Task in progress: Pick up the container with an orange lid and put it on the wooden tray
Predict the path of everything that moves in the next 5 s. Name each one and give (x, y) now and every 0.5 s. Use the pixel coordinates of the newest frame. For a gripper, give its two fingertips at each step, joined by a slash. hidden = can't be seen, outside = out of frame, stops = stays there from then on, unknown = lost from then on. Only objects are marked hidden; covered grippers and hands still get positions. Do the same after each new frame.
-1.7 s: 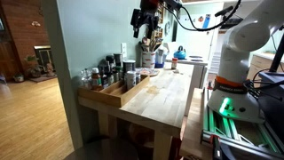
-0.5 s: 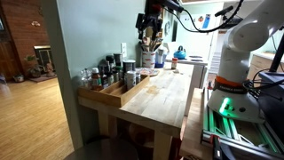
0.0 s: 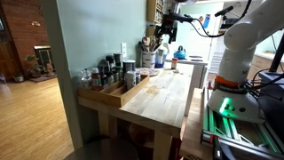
spice container with orange lid: (174, 64) (174, 64) (174, 64) (174, 64) (174, 64) (174, 64) (174, 64) (174, 64) (174, 64) (173, 59) (169, 55)
gripper: (169, 44)/(158, 44) (181, 47)/(170, 47) (183, 49)/(173, 50) (182, 48)/(172, 48) (181, 49)/(171, 50) (180, 55)/(171, 55) (179, 58)/(171, 58) (179, 60)/(170, 60) (177, 62)/(172, 62) (176, 59)/(170, 59) (173, 53)/(168, 53)

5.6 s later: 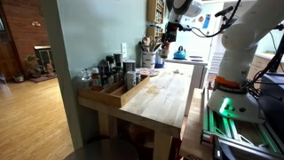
spice container with orange lid: (165, 50) (163, 49) (160, 48) (146, 48) (132, 47) (120, 53) (120, 62) (121, 70) (122, 75) stops
gripper: (166, 48)/(162, 48) (163, 45)/(159, 46) (162, 45)/(158, 46) (145, 39)/(143, 41) (131, 42)/(131, 44) (119, 49)/(119, 52) (118, 59)/(119, 62) (119, 64)/(120, 67) (120, 68)/(121, 71) (121, 70)/(122, 73) (122, 72)/(122, 74)

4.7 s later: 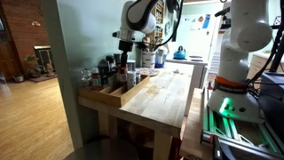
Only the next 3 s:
gripper: (122, 71)/(122, 74) (122, 72)/(122, 74) (122, 71)/(121, 74) (125, 66)/(124, 69) (139, 51)/(136, 52) (157, 37)/(151, 39) (168, 31)/(160, 32)

